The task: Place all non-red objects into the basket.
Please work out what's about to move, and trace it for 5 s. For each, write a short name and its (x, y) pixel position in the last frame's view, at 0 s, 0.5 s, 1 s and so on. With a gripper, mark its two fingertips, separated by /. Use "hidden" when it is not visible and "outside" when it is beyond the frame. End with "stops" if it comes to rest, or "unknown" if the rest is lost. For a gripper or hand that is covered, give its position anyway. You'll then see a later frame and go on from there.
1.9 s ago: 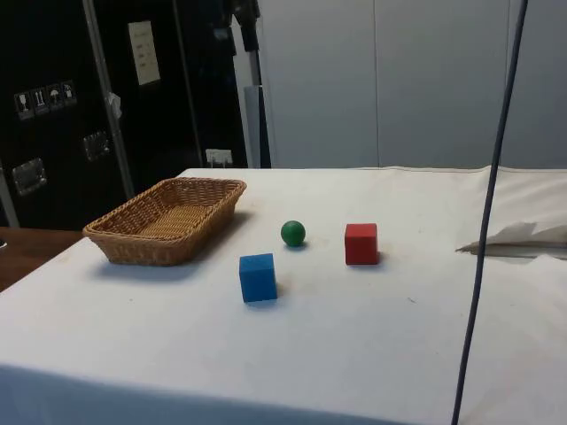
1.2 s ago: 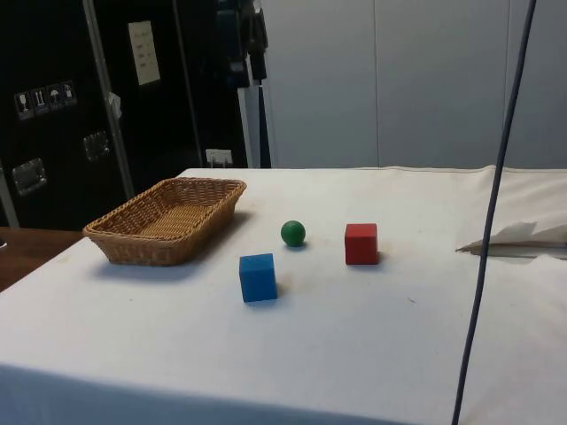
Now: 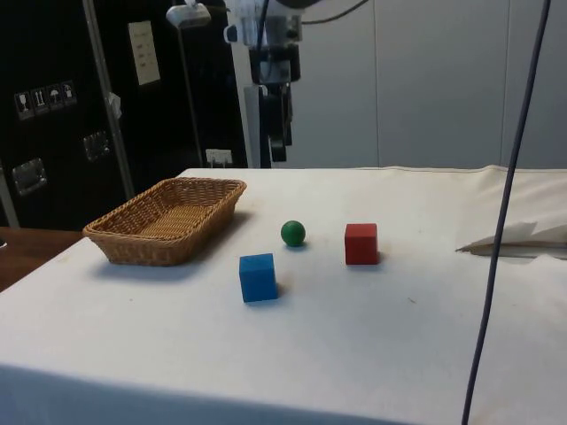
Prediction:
green ball: (293, 233) (293, 233) (293, 233) (293, 233) (294, 231) (291, 216) (282, 191) (268, 167) (246, 159) (222, 165) (206, 175)
robot gripper: (279, 160)/(285, 144) (284, 189)/(289, 170) (289, 218)/(292, 195) (291, 241)/(294, 216) (291, 243)/(294, 225) (287, 229)/(291, 215) (278, 204)/(282, 192) (263, 180)/(269, 169) (241, 171)/(249, 160) (215, 177)/(225, 166) (199, 186)/(209, 176)

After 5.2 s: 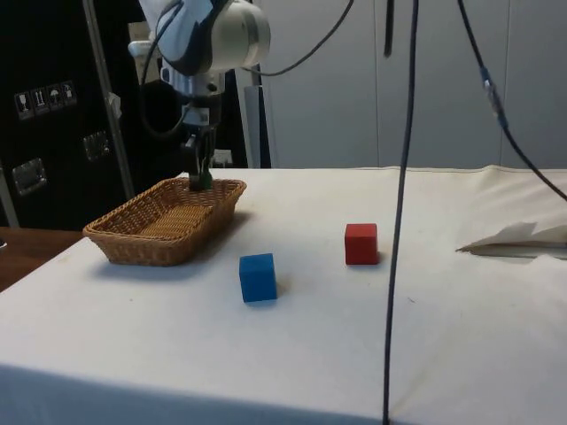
green ball: (202, 180) (201, 199) (205, 207) (207, 208) stops
robot gripper: (195, 189)/(205, 180) (194, 209)/(204, 198) (190, 215)/(204, 198) (187, 198)/(204, 181) (183, 178)/(203, 161) (185, 161)/(205, 146) (185, 153)/(206, 139) (182, 158)/(202, 143) (180, 165)/(200, 149) (186, 181)/(204, 163) (198, 207)/(211, 186)

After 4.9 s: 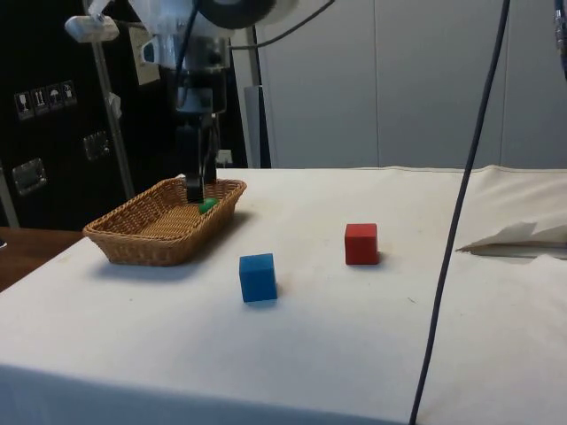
blue cube: (258, 277) (258, 277) (258, 277) (258, 278) (259, 280) (261, 282) (257, 276) (242, 251) (222, 217) (196, 186) (175, 175)
robot gripper: (195, 202)/(209, 182) (212, 227)/(219, 204) (230, 244)/(232, 220) (246, 259)/(248, 232) (248, 277)/(250, 251) (251, 295)/(252, 270) (246, 295)/(249, 271) (230, 269)/(235, 247) (209, 234)/(217, 213) (182, 200)/(193, 182) (161, 188)/(175, 172)

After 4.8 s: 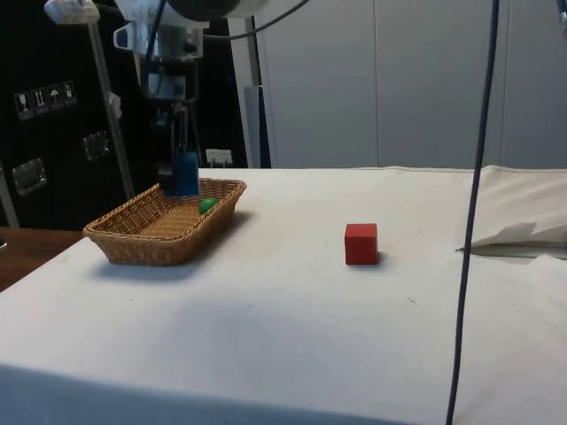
blue cube: (180, 174) (168, 176) (169, 180) (172, 200) (174, 218) stops
robot gripper: (166, 188)/(179, 172) (154, 189)/(169, 174) (157, 193)/(172, 178) (159, 212)/(174, 196) (161, 227)/(175, 209) (159, 220)/(175, 202) (158, 210)/(176, 191) (166, 184)/(185, 167) (177, 161)/(196, 146) (195, 142)/(212, 129) (205, 133)/(221, 121)

